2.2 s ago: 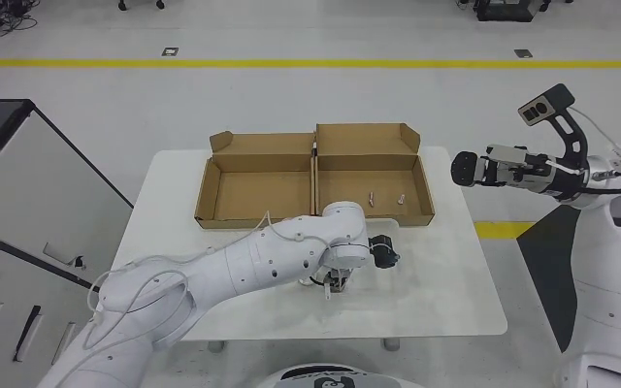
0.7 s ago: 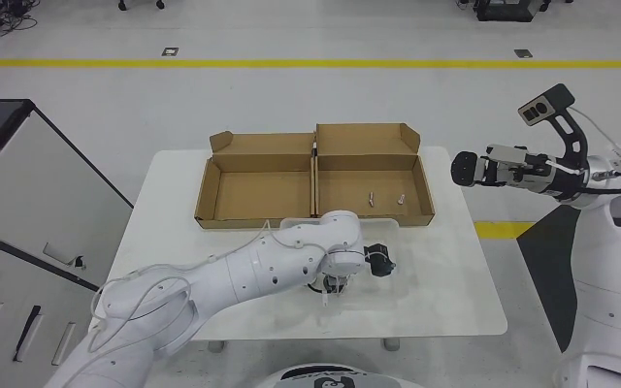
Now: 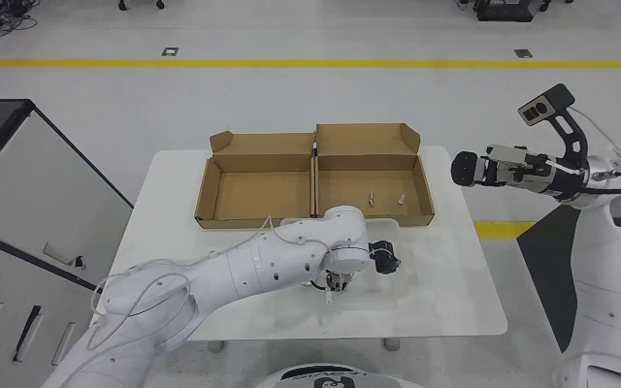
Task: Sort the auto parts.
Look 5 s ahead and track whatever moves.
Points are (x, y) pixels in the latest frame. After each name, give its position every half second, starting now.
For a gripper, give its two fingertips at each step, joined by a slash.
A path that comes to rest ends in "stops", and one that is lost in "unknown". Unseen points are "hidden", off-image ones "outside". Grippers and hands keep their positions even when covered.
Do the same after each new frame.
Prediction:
metal flange with four holes: (337, 280) (346, 275) (353, 269) (354, 247) (351, 229) (342, 215) (330, 206) (304, 185) (238, 149) (190, 113) (235, 128)
robot's left gripper: (337, 275)/(337, 280) (348, 267)/(347, 272) (355, 261)/(356, 266) (350, 241)/(351, 246) (351, 222)/(351, 228) (340, 205)/(337, 212) (336, 202)/(333, 209) (304, 176)/(297, 183) (243, 141)/(232, 147) (201, 108)/(187, 113) (240, 122)/(229, 127)

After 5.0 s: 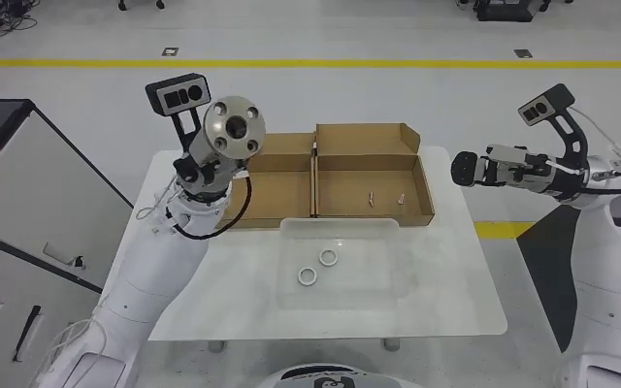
metal flange with four holes: (235, 128) (248, 139) (215, 135) (274, 156) (236, 142) (223, 142) (265, 113) (314, 111) (314, 134) (310, 139) (292, 152)
robot's left gripper: (240, 122)/(229, 127) (254, 133)/(243, 138) (225, 129)/(211, 133) (287, 153)/(279, 157) (227, 132)/(214, 136) (232, 135)/(218, 139) (267, 110)/(258, 113) (310, 108)/(311, 109) (307, 136)/(311, 137) (305, 135)/(309, 137) (287, 146)/(291, 148)

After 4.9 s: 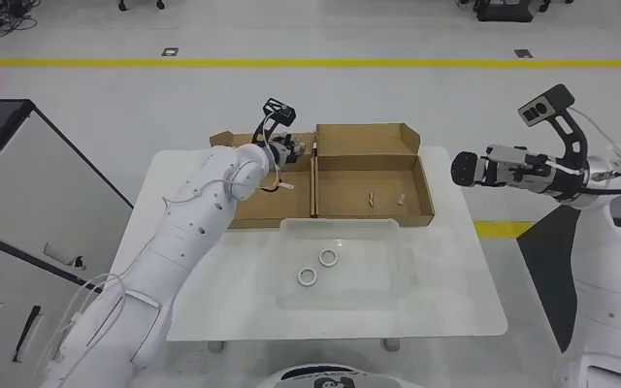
metal flange with four holes: (295, 149) (281, 165) (278, 187) (279, 193) (279, 193) (279, 193) (279, 193) (279, 193) hidden (279, 193) (279, 193)
robot's left gripper: (291, 144)/(295, 145) (276, 159)/(279, 160) (275, 182)/(278, 184) (276, 186)/(283, 191) (262, 164)/(298, 187) (265, 147)/(305, 183) (282, 184)/(316, 232) (296, 194)/(324, 247) (313, 214)/(332, 270) (321, 239)/(326, 270) (322, 240)/(325, 263)

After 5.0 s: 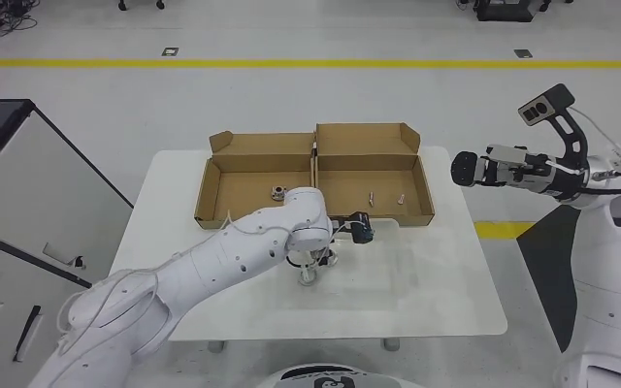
silver metal ring: (328, 257) (328, 257) (329, 263) (331, 266) (335, 265) (343, 263) (351, 256) (357, 235) (352, 198) (359, 162) (342, 142)
robot's left gripper: (322, 240)/(325, 263) (324, 240)/(327, 259) (326, 245)/(329, 267) (326, 247)/(329, 269) (326, 254)/(327, 266) (342, 256)/(342, 256) (350, 246)/(350, 247) (358, 229)/(358, 229) (347, 188)/(347, 188) (371, 151)/(371, 152) (355, 134)/(355, 135)

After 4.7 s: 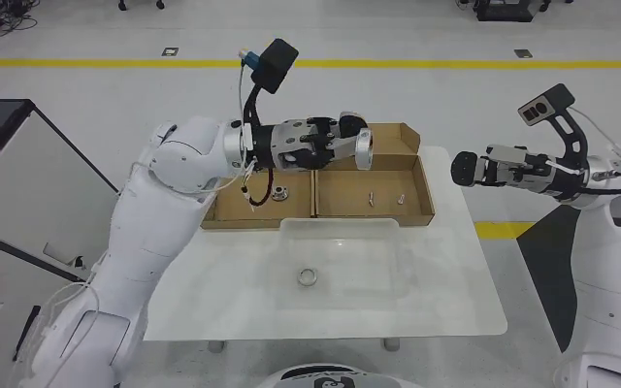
silver metal ring: (364, 148) (328, 137) (310, 128) (213, 84) (283, 111) (191, 76) (193, 76) (219, 84) (245, 93) (319, 100) (319, 113)
robot's left gripper: (372, 139)/(372, 140) (334, 121)/(334, 122) (331, 118)/(330, 118) (248, 75)/(246, 75) (306, 101)/(305, 101) (218, 59)/(216, 59) (309, 101)/(308, 101) (301, 95)/(301, 95) (275, 84)/(274, 84) (336, 95)/(335, 95) (318, 110)/(318, 111)

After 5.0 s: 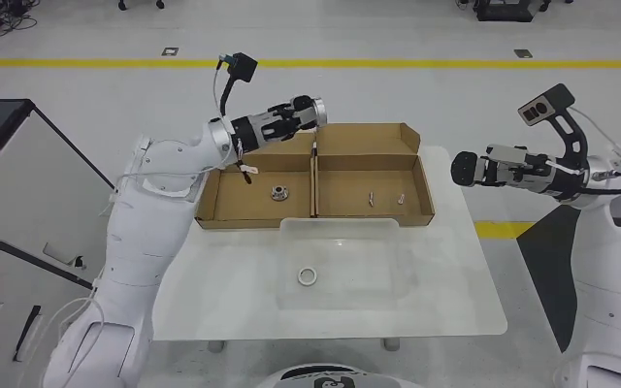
silver metal ring: (319, 113) (296, 132) (291, 139) (269, 157) (259, 174) (257, 184) (258, 188) (259, 190) (259, 190) hidden hidden
robot's left gripper: (318, 110)/(318, 111) (290, 129)/(290, 129) (293, 133)/(294, 133) (257, 157)/(257, 157) (250, 174)/(250, 175) (247, 186)/(248, 186) (240, 189)/(256, 192) (228, 164)/(274, 171) (265, 141)/(305, 166) (268, 176)/(304, 218) (286, 189)/(312, 238)

